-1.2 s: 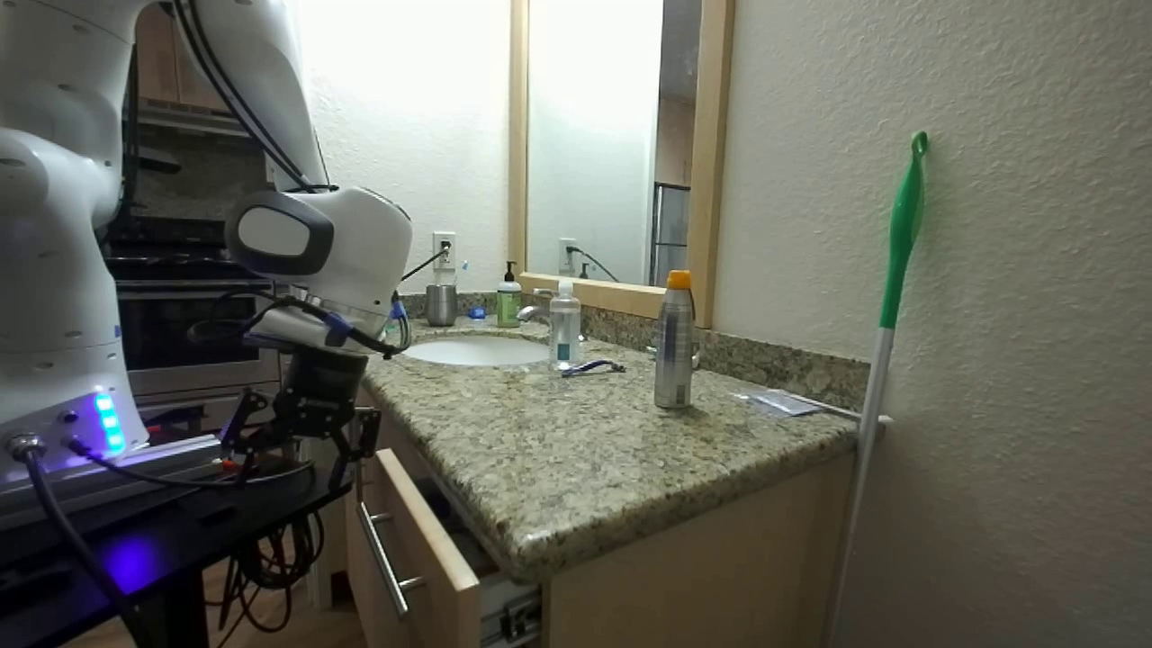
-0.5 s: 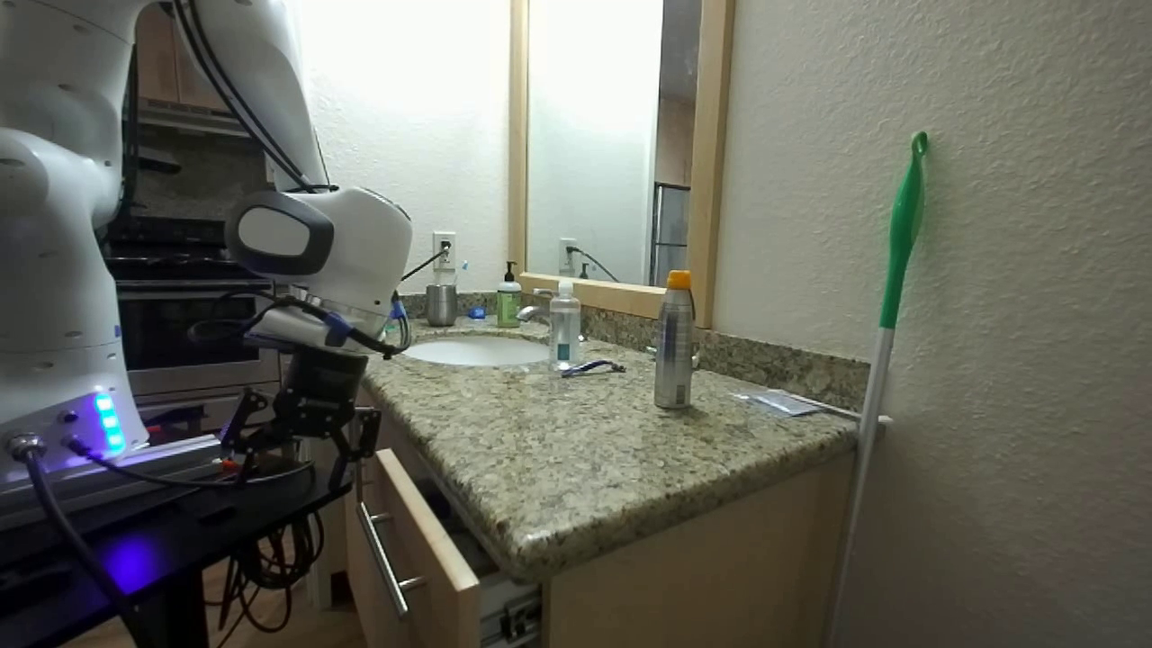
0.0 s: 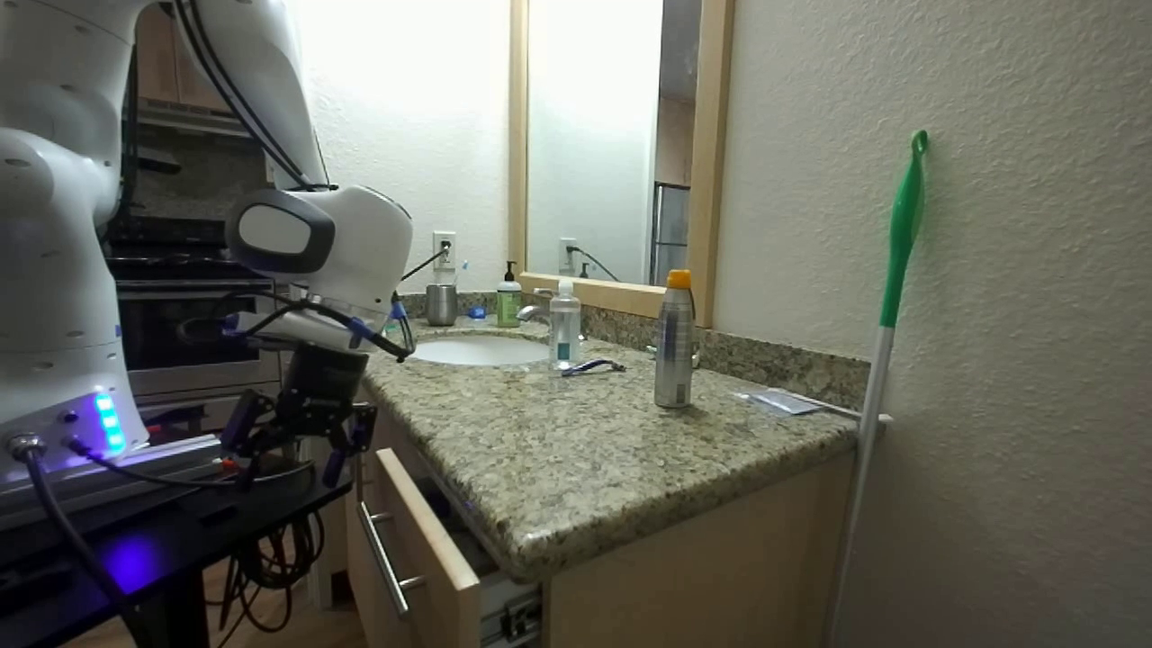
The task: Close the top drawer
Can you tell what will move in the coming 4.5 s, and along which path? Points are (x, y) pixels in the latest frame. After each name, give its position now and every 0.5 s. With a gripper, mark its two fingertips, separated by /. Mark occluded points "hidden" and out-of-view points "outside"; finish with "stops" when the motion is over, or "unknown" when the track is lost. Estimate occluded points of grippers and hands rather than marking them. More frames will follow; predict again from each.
wooden drawer with metal handle: (427, 562) (427, 562) (427, 562) (437, 558) (443, 556) (443, 556) (445, 555) (450, 554) (455, 552) (470, 546)
gripper: (246, 490)/(324, 485) (261, 488)/(328, 478) (290, 503)/(352, 490) (297, 503)/(363, 479) (298, 508)/(365, 478) (270, 524)/(350, 490) (325, 498)/(402, 455) (275, 566)/(362, 532) (289, 572)/(374, 538) (315, 565)/(395, 524)

